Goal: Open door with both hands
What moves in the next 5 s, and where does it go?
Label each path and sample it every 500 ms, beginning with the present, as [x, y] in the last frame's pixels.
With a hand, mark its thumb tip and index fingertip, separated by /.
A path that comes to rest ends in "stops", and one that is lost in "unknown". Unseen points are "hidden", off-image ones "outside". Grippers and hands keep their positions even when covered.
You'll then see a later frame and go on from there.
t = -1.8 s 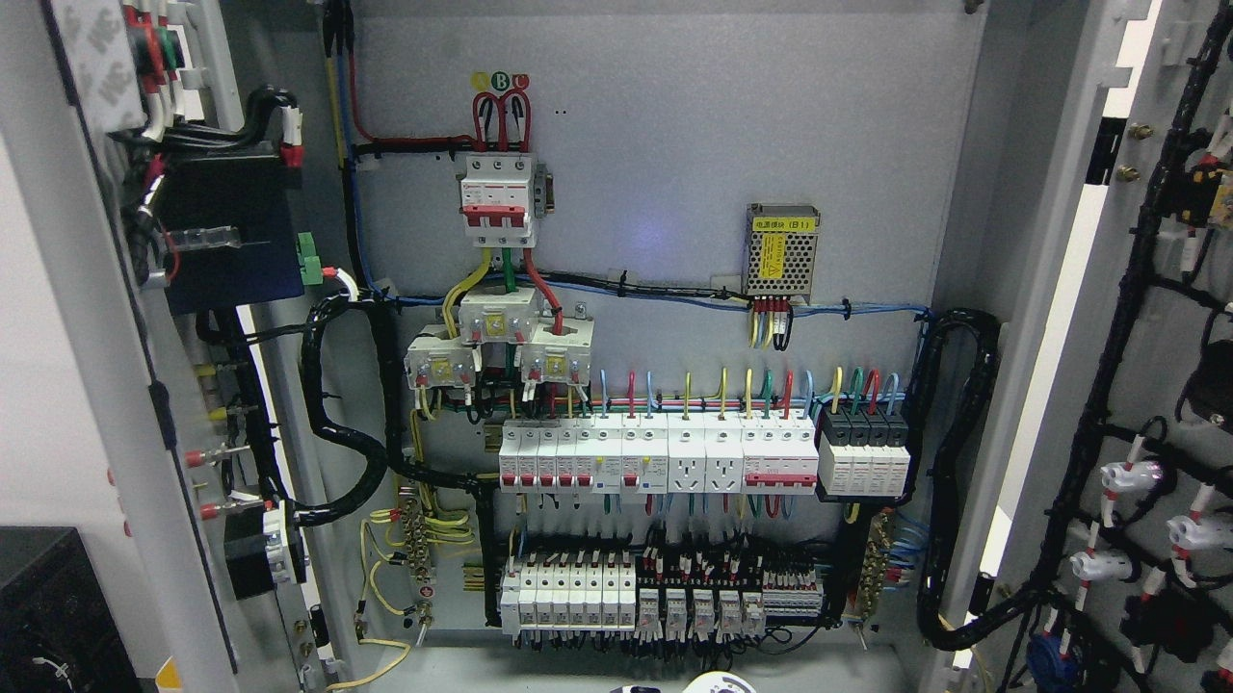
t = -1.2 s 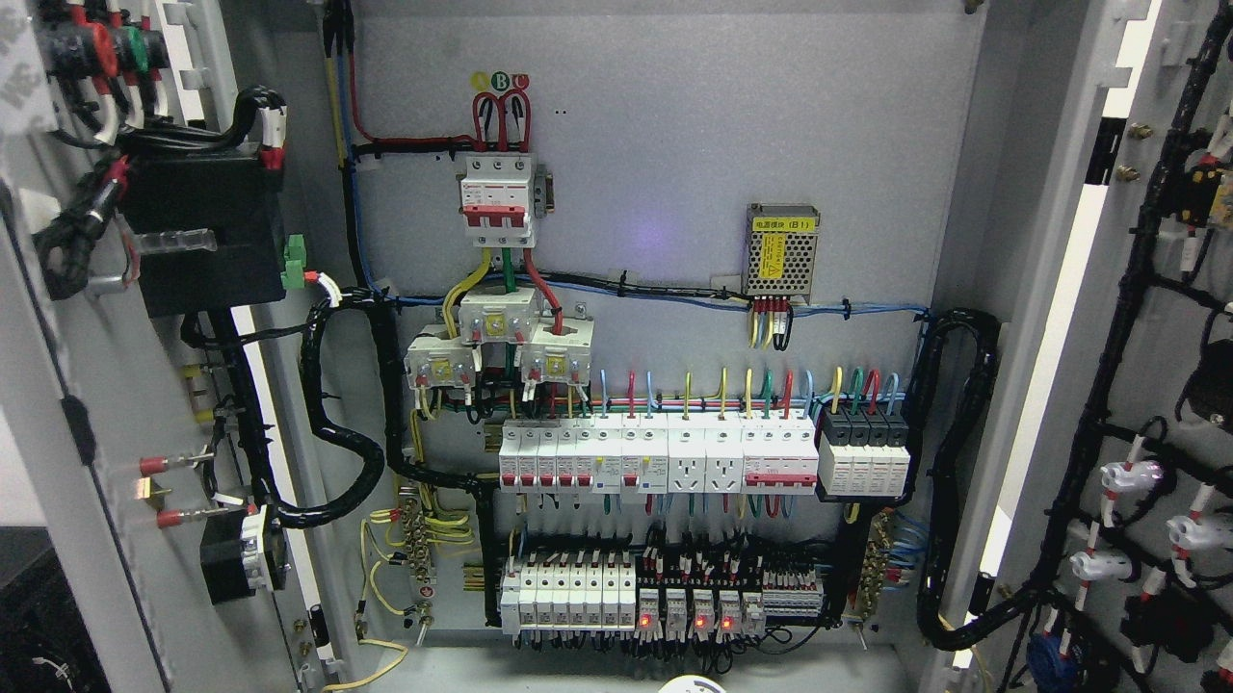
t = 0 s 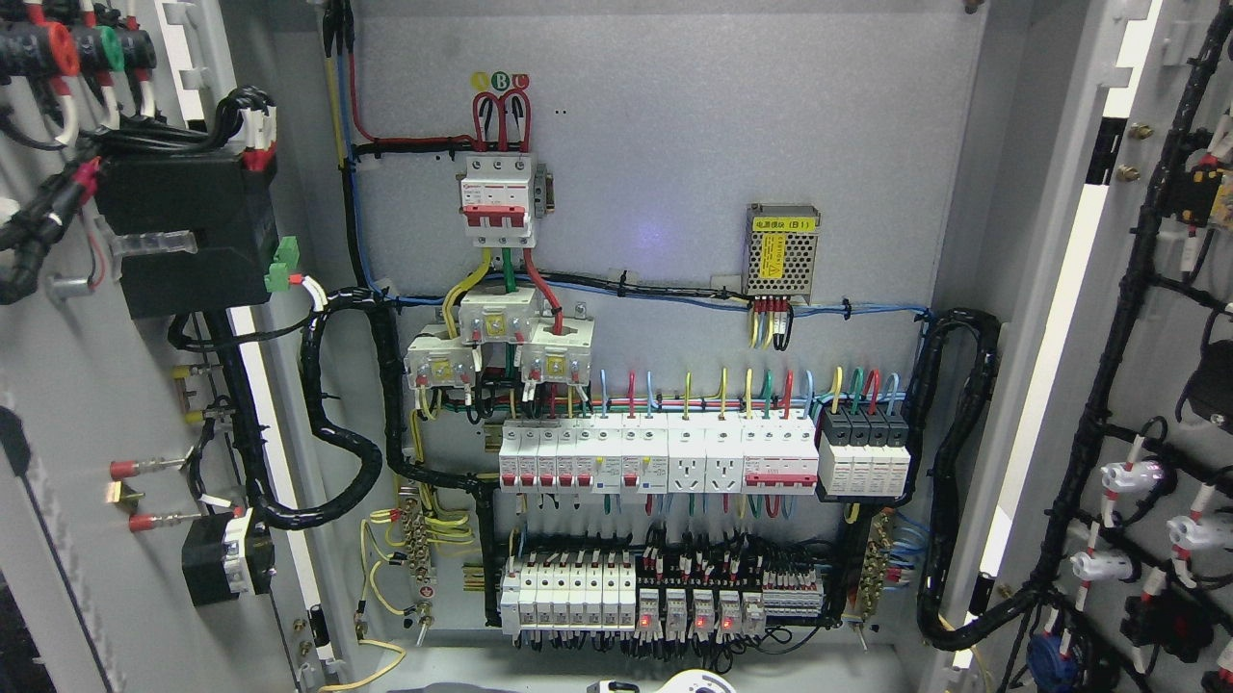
left robot hand: outside outside outside outside outside outside outside outside outside [319, 691]/[397, 666] [223, 691]/[300, 658]
right robot hand: outside [520, 625]/[347, 644] [604, 626]/[407, 624] [652, 674]/[461, 656] [697, 691]/[529, 668] [758, 682]/[622, 641] [844, 639]/[748, 569] [945, 658]/[860, 575] [1046, 677]/[972, 581] [1143, 691]/[1077, 590] [1212, 691]/[1152, 607]

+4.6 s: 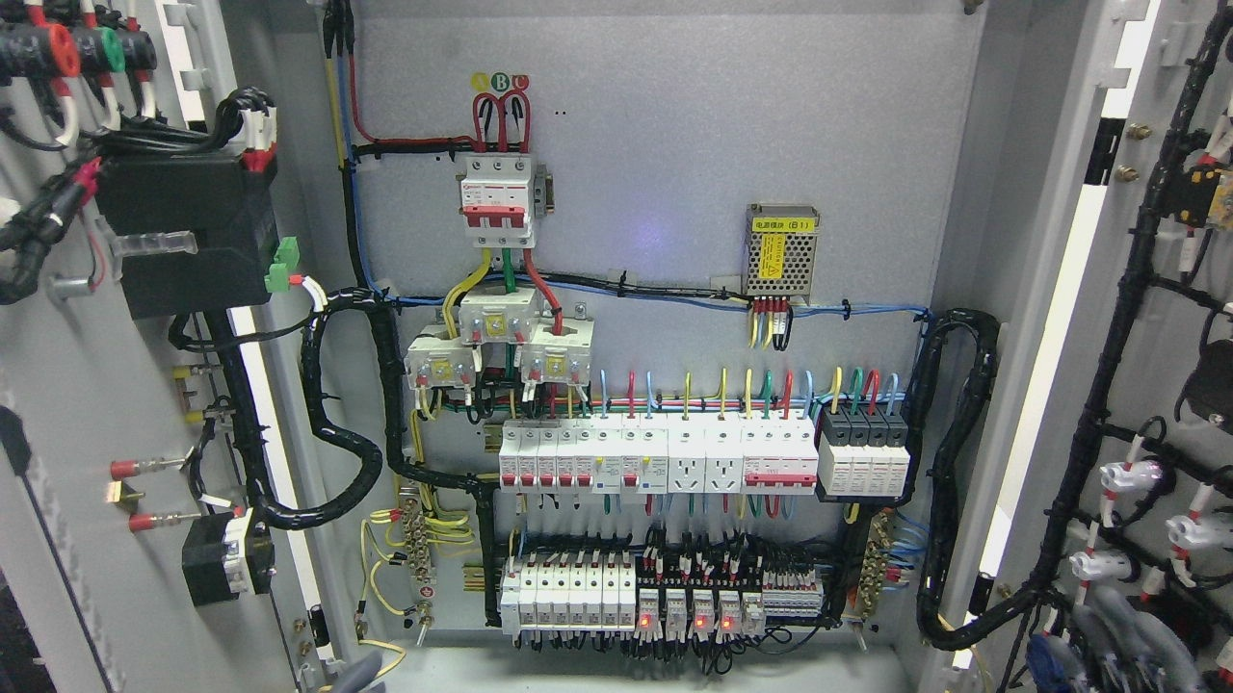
grey cabinet door with black meter: [125, 346] [106, 346] [87, 346] [71, 346] [55, 346] [41, 346] [33, 346] [27, 346] stops
grey cabinet door with wired switches: [1168, 375] [1168, 375] [1169, 375] [1179, 375] [1189, 375] stops
left robot hand: [299, 691]/[376, 658] [203, 691]/[280, 658] [79, 691]/[153, 658] [11, 691]/[64, 635] outside outside outside outside outside outside [0, 664]/[10, 583]
right robot hand: [1162, 691]/[1096, 593] [1225, 691]/[1167, 610] outside outside outside outside outside outside outside outside outside

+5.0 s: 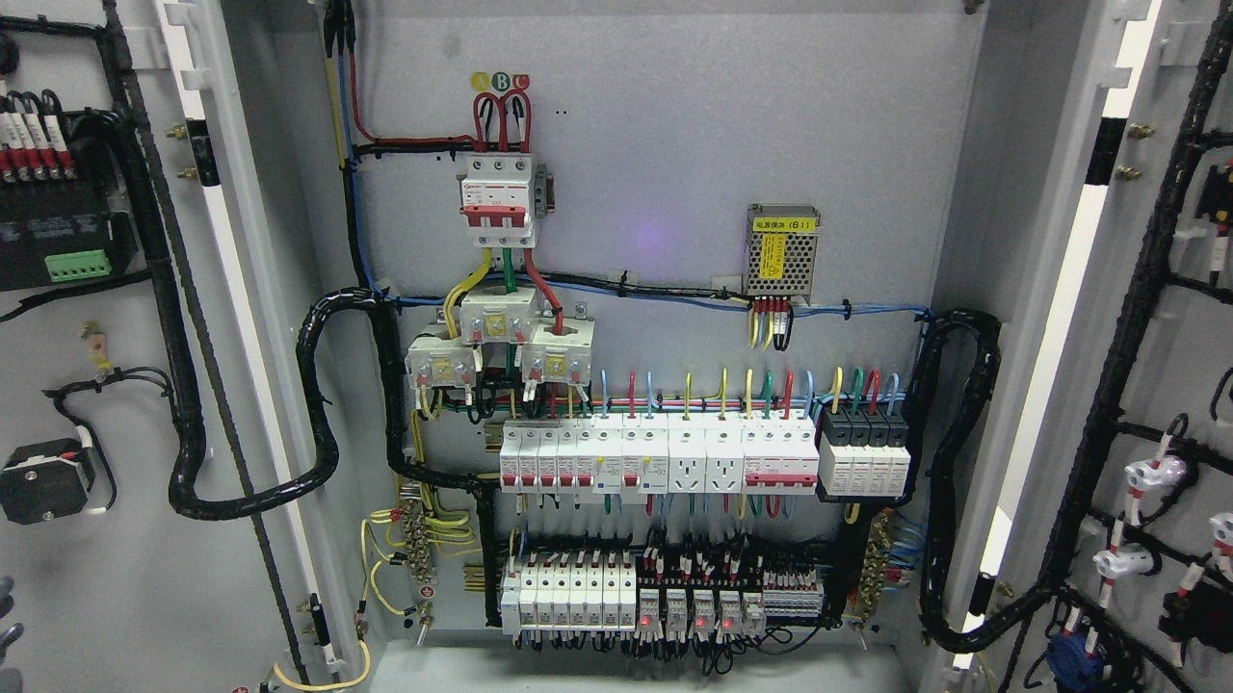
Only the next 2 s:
robot's left hand: [28, 630] outside outside outside outside

